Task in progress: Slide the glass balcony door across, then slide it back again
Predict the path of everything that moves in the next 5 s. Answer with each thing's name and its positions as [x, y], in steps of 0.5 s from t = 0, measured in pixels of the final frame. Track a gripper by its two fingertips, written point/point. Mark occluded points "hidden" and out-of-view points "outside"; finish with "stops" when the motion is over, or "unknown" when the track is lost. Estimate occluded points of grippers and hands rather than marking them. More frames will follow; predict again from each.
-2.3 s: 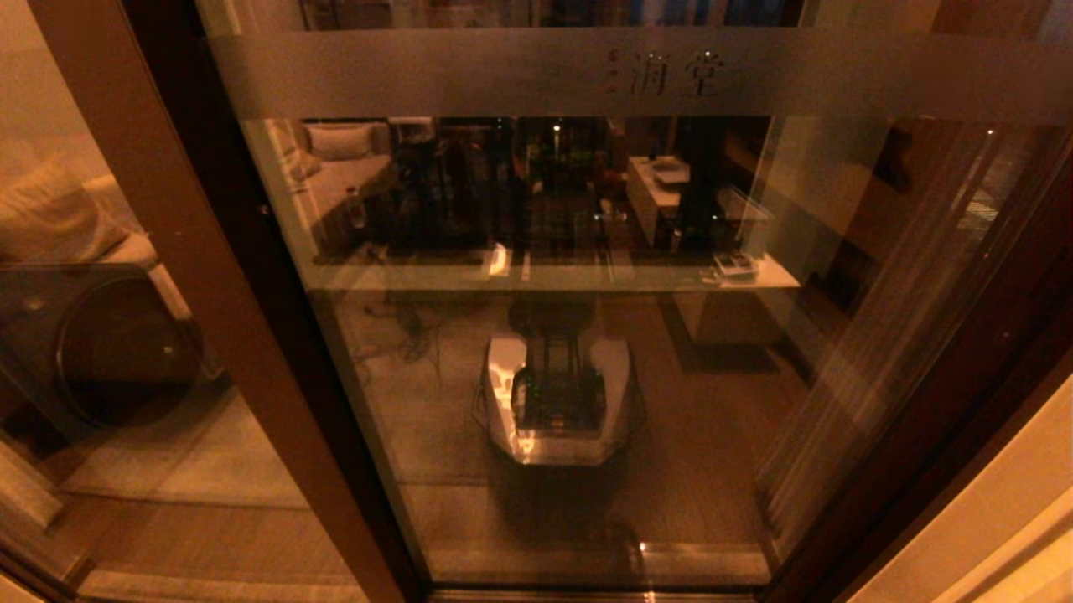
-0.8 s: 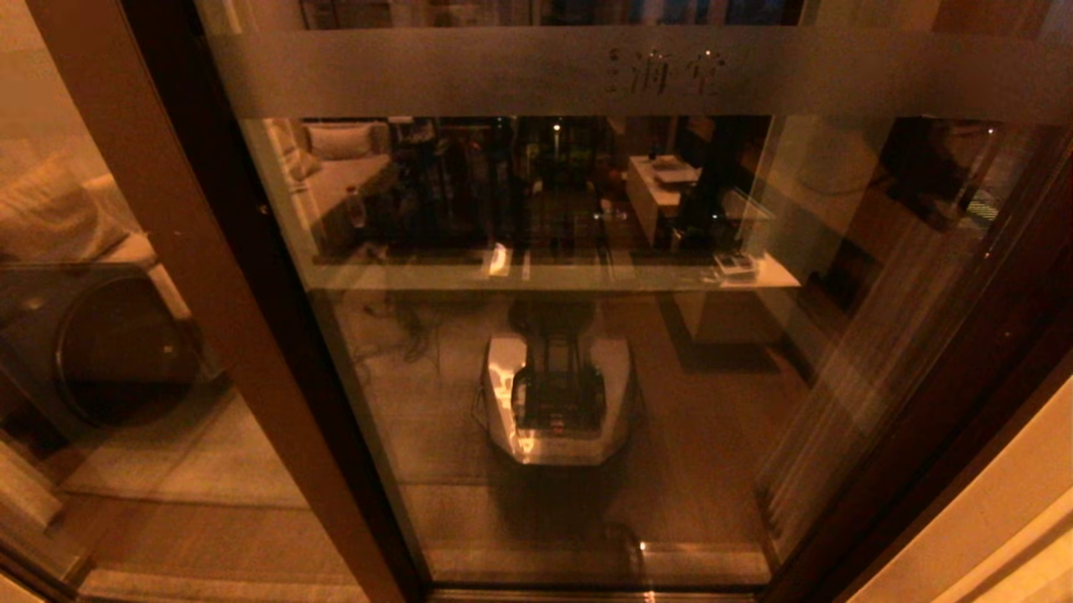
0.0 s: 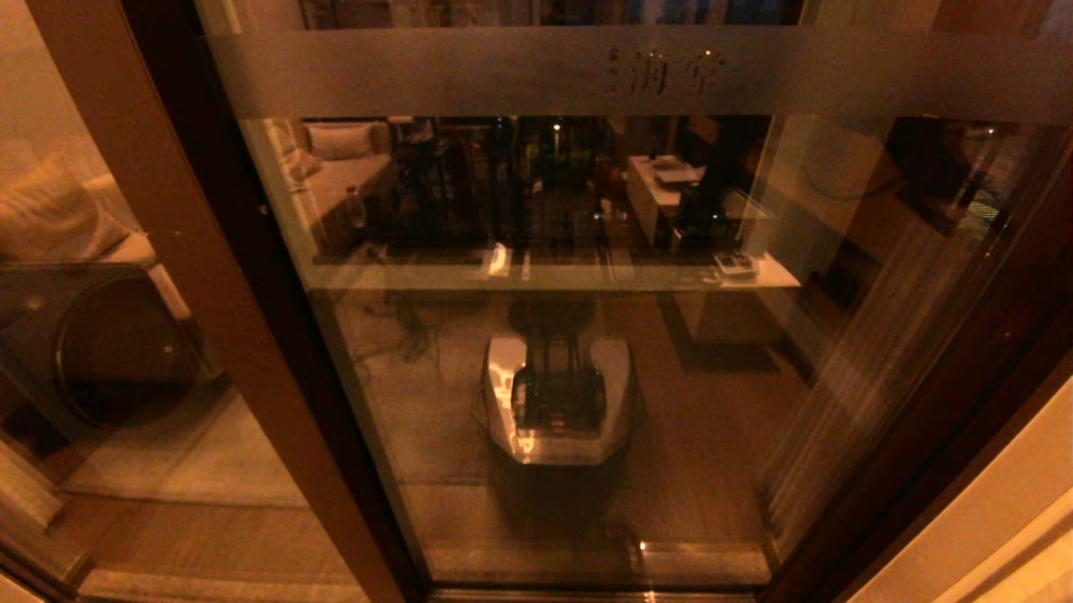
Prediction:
sliding glass door: [637, 276] [637, 276] [637, 276] [637, 276] [637, 276] [636, 276] [632, 276] [619, 276] [612, 276] stops
right gripper: outside outside [1014, 266]/[1014, 272] [993, 265]/[993, 271] [980, 264]/[980, 271] [974, 264]/[974, 270] [966, 263]/[966, 270] [954, 264]/[954, 271] [934, 267]/[934, 274] [925, 273]/[925, 280] [940, 278]/[940, 285]

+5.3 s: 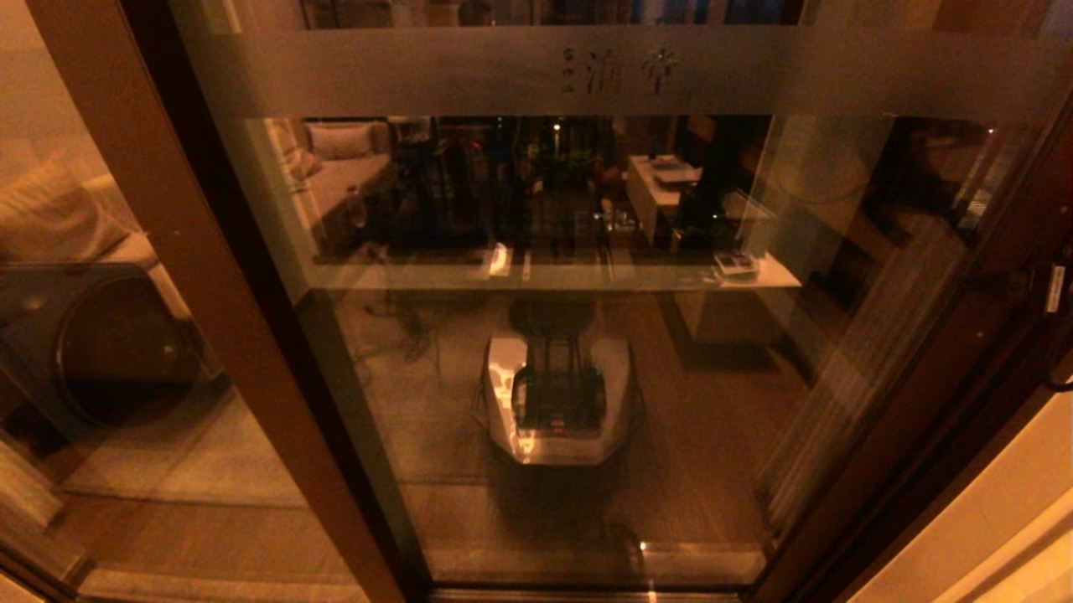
sliding glass door: [609, 276] [609, 276] [609, 276] [608, 276] [605, 276] [591, 276] [576, 276] [564, 276] [557, 276] [549, 276] [542, 276]
right gripper: [956, 278]/[956, 285] [951, 268]/[951, 275] [936, 275]/[936, 281] [927, 274]/[927, 281] [925, 273]/[925, 280] [911, 274]/[911, 281] [897, 276]/[897, 282] [884, 277]/[884, 283] [873, 277]/[873, 284] [863, 278]/[863, 284] [864, 282]/[864, 289]

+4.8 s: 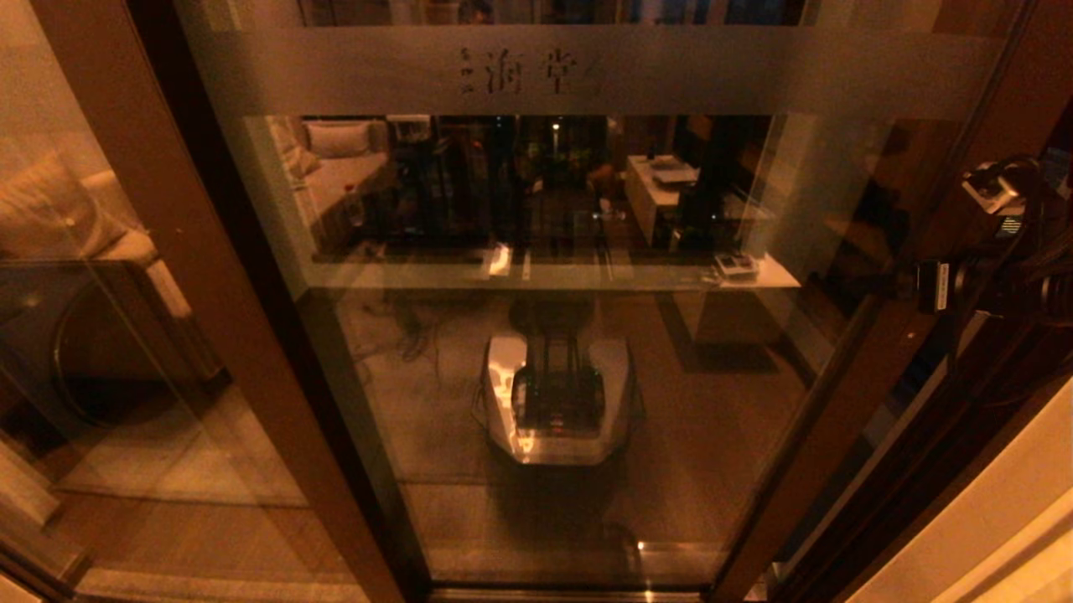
sliding glass door: [545, 276] [539, 276] [538, 276] [538, 276] [538, 276] [538, 276] [538, 276] [530, 276] [517, 276] [501, 276] [472, 276]
right gripper: [857, 278]/[857, 285] [874, 287]/[874, 294] [960, 285]/[960, 292] outside [996, 238]/[996, 245] [970, 243]/[970, 250] [955, 248]/[955, 255] [946, 251]/[946, 258] [932, 253]/[932, 260] [914, 255]/[914, 261] [881, 255]/[881, 261]

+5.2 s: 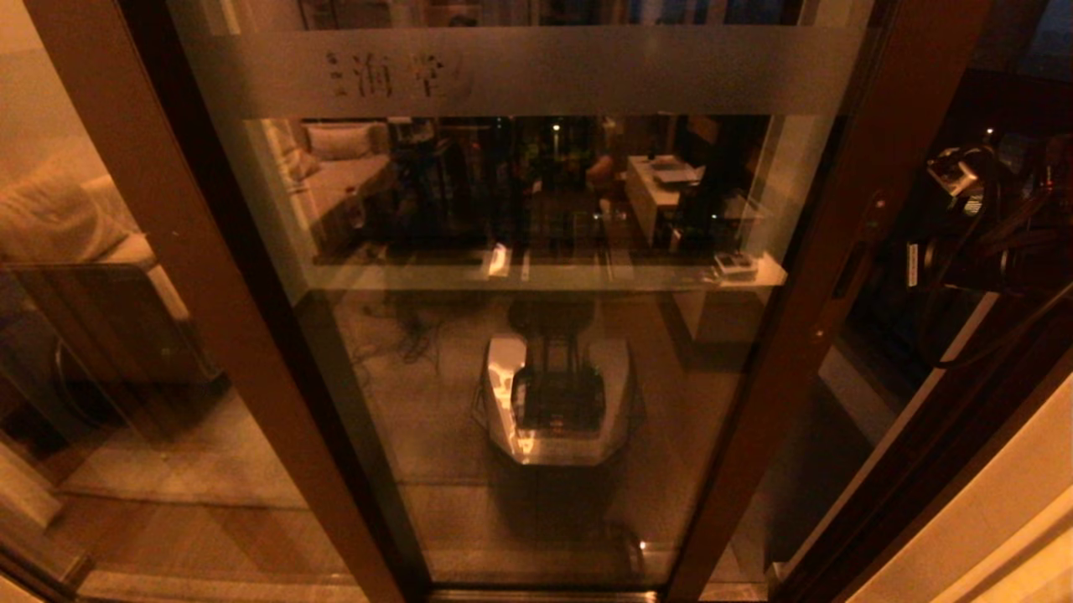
sliding glass door: [461, 276] [445, 276] [428, 276] [411, 276] [402, 276] [398, 276] [383, 276] [365, 276] [359, 276] [348, 276] [332, 276]
right gripper: [868, 255]/[868, 261] [850, 256]/[850, 263] [826, 258]/[826, 264] [803, 259]/[803, 266] [790, 260]/[790, 266] [781, 260]/[781, 266] [756, 259]/[756, 266] [723, 258]/[723, 265] [713, 258]/[713, 265] [696, 262]/[696, 268] [672, 268]/[672, 275]

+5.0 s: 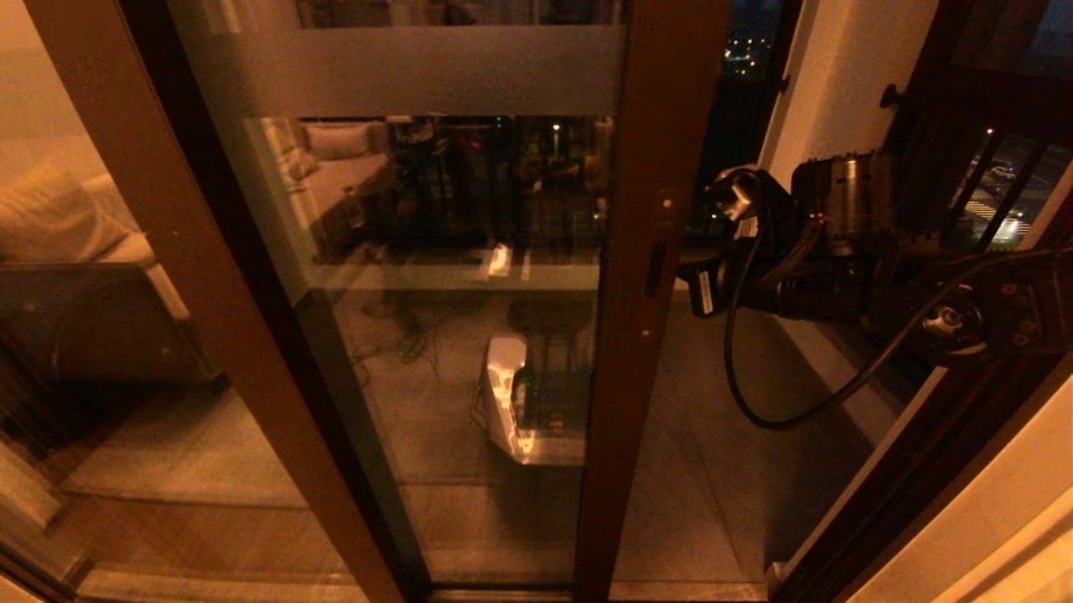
right gripper: [672, 268]/[672, 275] [661, 270]/[661, 277] [676, 273]/[676, 280] [823, 266]/[823, 276] outside outside outside outside outside outside outside

